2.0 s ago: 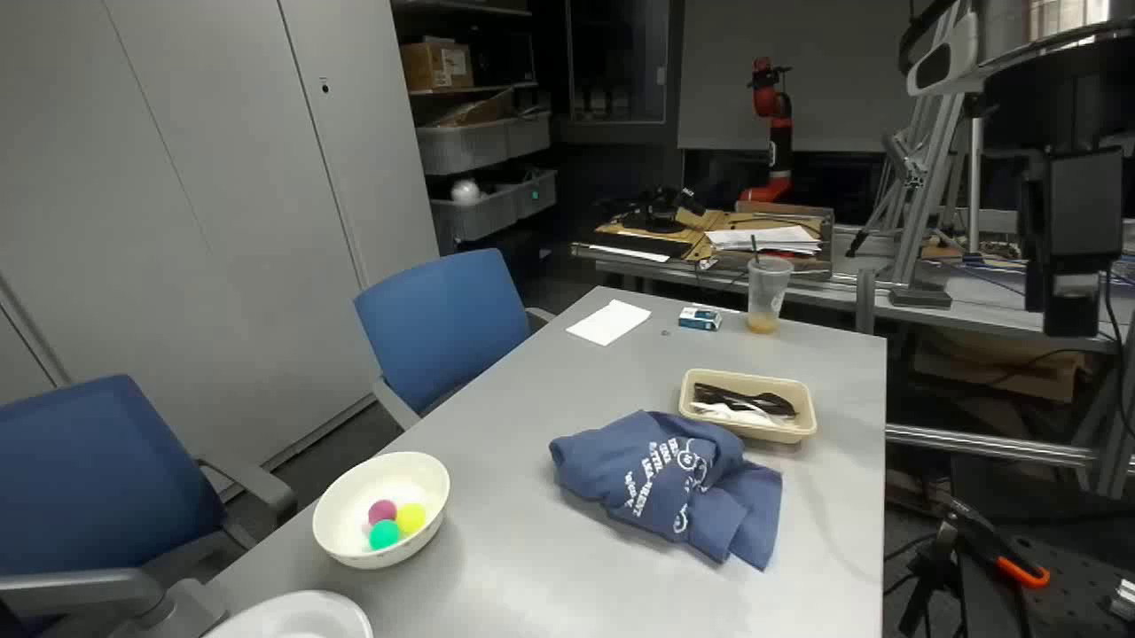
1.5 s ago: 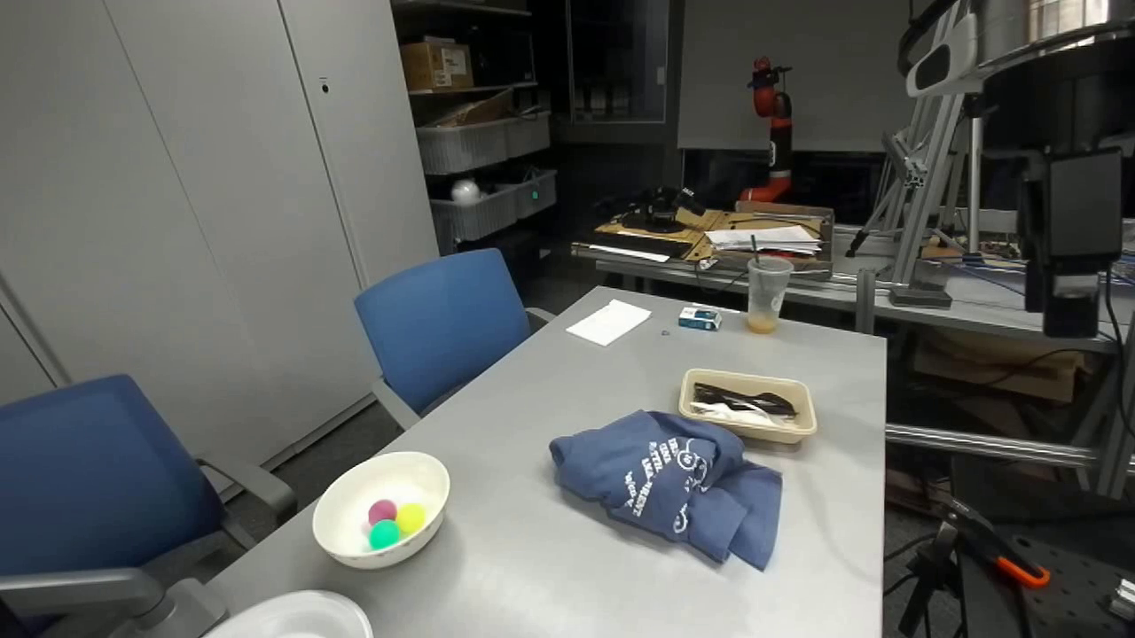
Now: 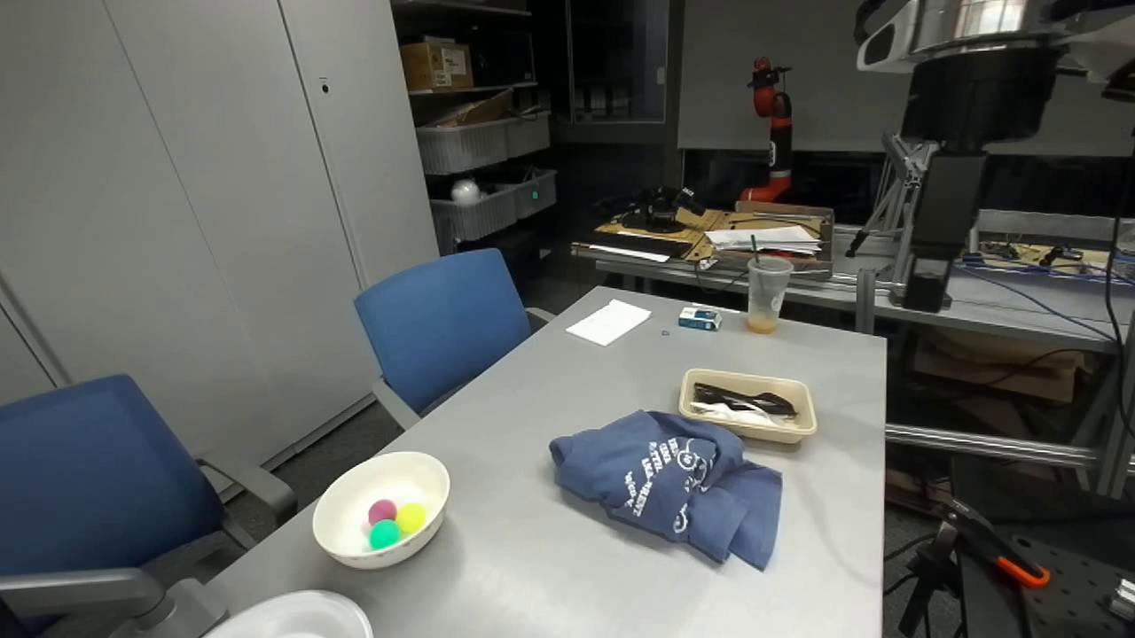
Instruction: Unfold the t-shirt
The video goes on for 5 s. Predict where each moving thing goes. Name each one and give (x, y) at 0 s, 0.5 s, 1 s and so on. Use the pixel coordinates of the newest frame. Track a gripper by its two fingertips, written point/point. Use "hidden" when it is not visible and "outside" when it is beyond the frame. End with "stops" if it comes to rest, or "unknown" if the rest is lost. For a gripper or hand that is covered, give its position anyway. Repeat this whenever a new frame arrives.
gripper: (927, 283)/(920, 306) (824, 260)/(799, 286) (814, 264)/(786, 290) (748, 266)/(712, 286) (724, 314)/(688, 337) (722, 310)/(685, 333) (701, 333)/(668, 358) (690, 342)/(658, 369) (689, 352)/(662, 380) (689, 363)/(676, 390) (670, 373)/(660, 402)

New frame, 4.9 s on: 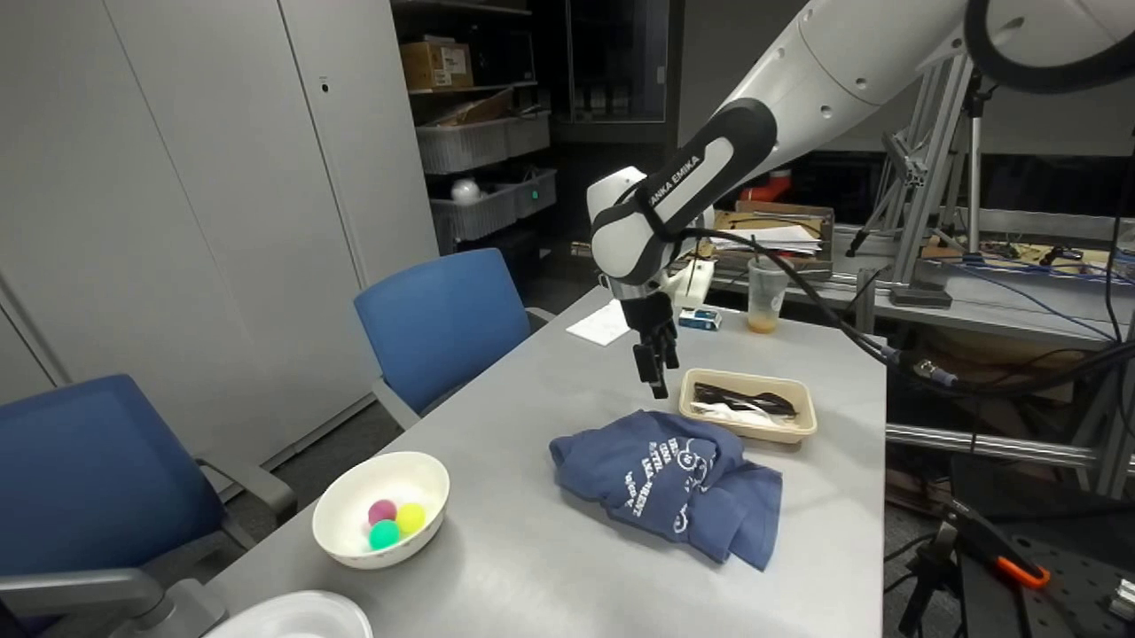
blue printed t-shirt: (669, 484) (669, 484) (669, 484) (669, 482) (669, 477) (657, 487) (651, 498) (645, 509) (642, 519) (642, 543) (643, 558)
gripper: (676, 367)/(666, 395) (664, 387)/(653, 417) (667, 402)/(660, 423) (665, 409)/(664, 412) (649, 398)/(648, 399) (608, 433)/(608, 433) (599, 476)/(599, 477) (626, 491)/(626, 492) (649, 553)/(649, 554) (686, 607)/(687, 608) outside

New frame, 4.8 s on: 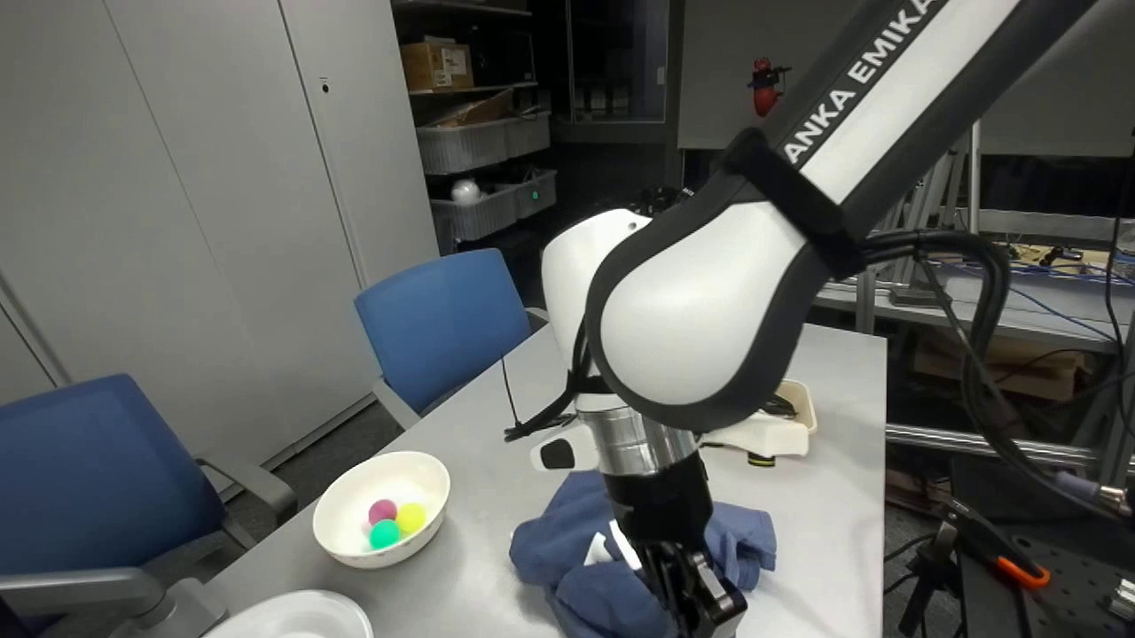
gripper: outside outside outside (731, 556)/(768, 623) (621, 471)/(653, 527) (546, 466)/(566, 521) (543, 476)/(555, 526) (555, 491)/(559, 528) (568, 515)/(572, 548) (556, 520)/(558, 555) (553, 512)/(555, 548)

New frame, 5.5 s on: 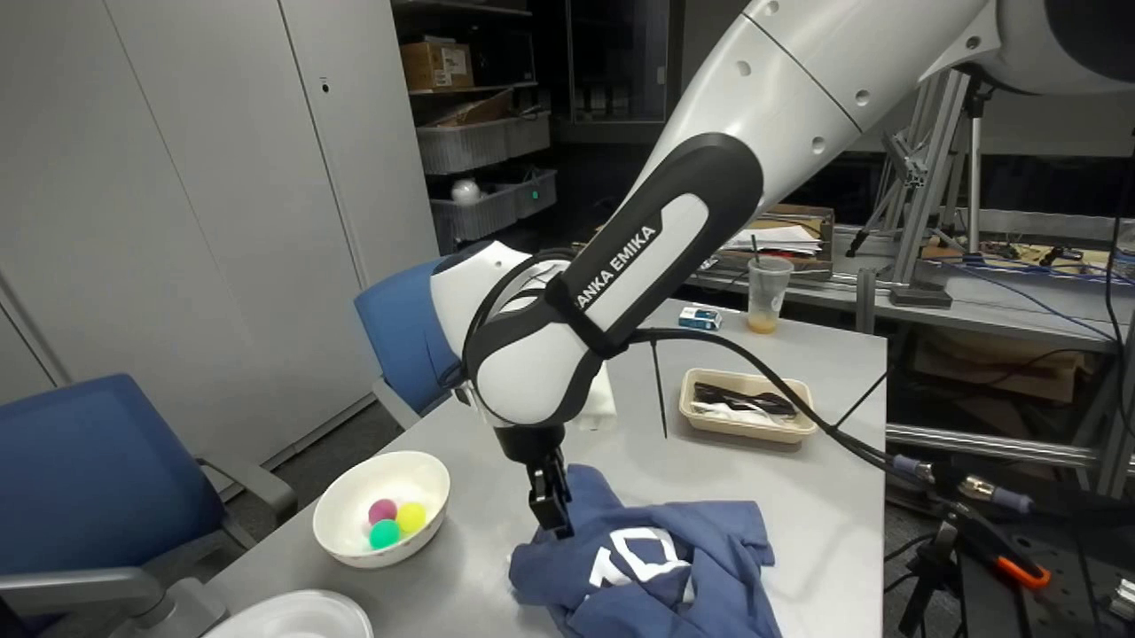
blue printed t-shirt: (647, 567) (647, 567) (647, 567) (643, 564) (630, 550) (605, 496) (571, 404) (575, 383) (615, 445) (612, 486) (599, 426)
gripper: (567, 499)/(568, 532) (599, 495)/(600, 521) (609, 510)/(610, 529) (606, 510)/(606, 512) (574, 449)/(574, 451) (560, 358)/(560, 360) (572, 199)/(572, 202) (587, 132)/(586, 135) (571, 219)/(571, 222) (588, 268)/(588, 272) (570, 121)/(570, 124)

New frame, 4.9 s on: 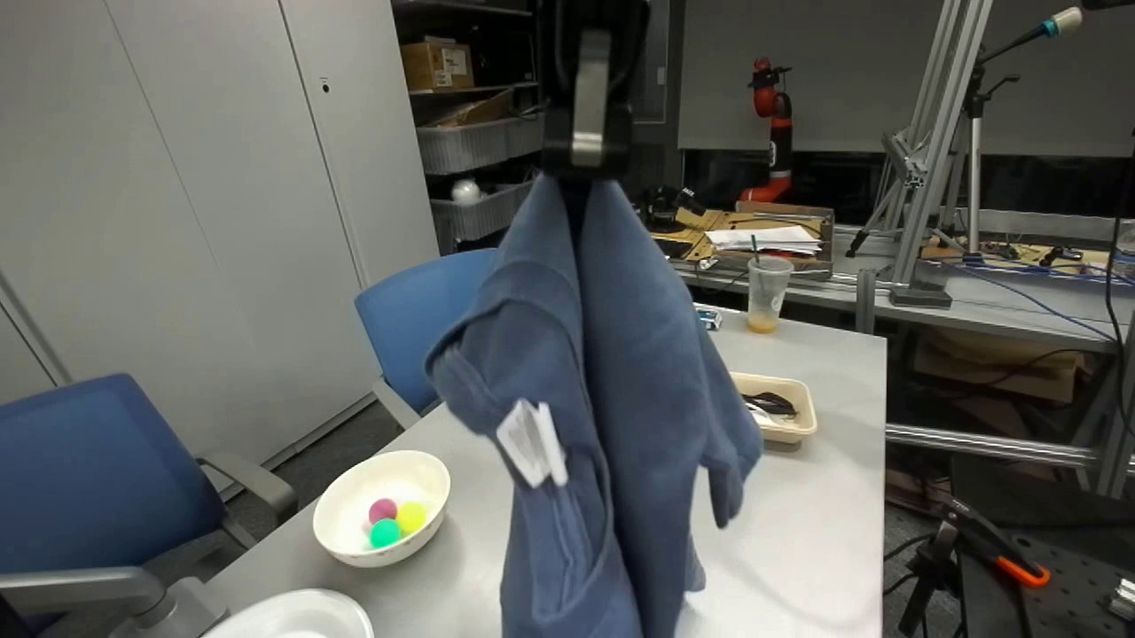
blue printed t-shirt: (599, 434) (598, 403) (612, 446) (626, 494) (631, 510) stops
gripper: (569, 160)/(569, 164) (602, 147)/(601, 149) (672, 268)/(663, 296) (683, 347)/(682, 402) (711, 422)/(725, 474) (698, 466)/(718, 512) (662, 478)/(683, 522) (636, 468)/(655, 510) (592, 439)/(605, 482) (553, 390)/(557, 434) (590, 415)/(596, 468)

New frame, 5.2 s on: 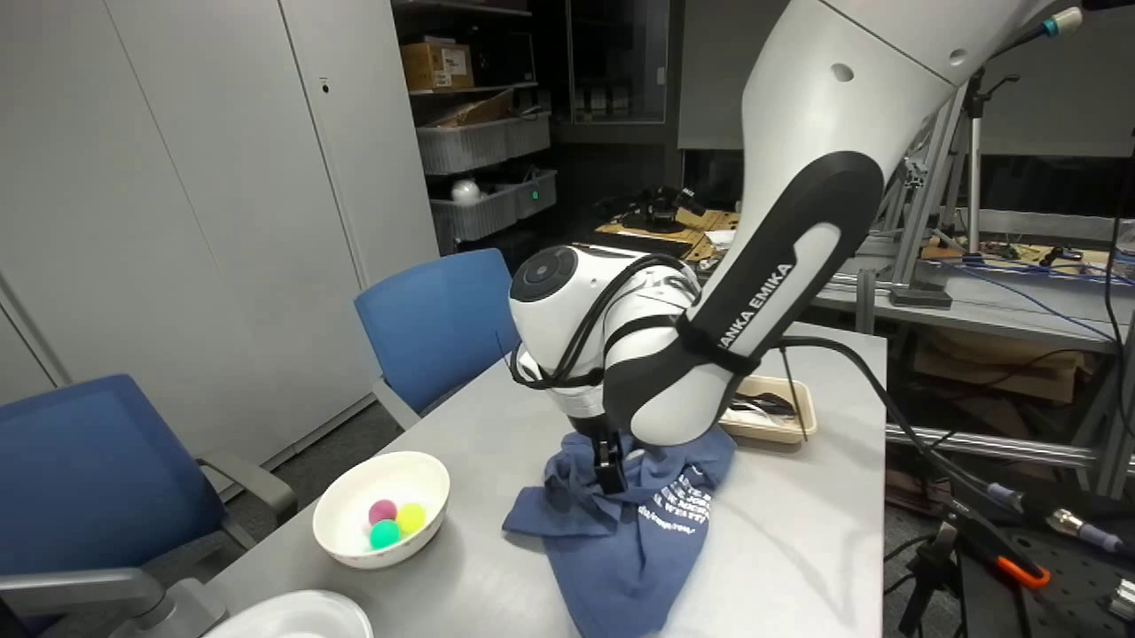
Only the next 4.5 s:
blue printed t-shirt: (630, 512) (630, 512) (630, 512) (630, 512) (630, 511) (630, 509) (655, 511) (732, 522) (761, 516) (709, 449)
gripper: (614, 427)/(620, 483) (637, 442)/(644, 488) (642, 476)/(650, 519) (624, 484)/(630, 508) (614, 485)/(614, 486) (619, 456)/(619, 458) (720, 409)/(721, 411) (815, 372)/(816, 374) (826, 370)/(827, 371) (724, 245)/(725, 247)

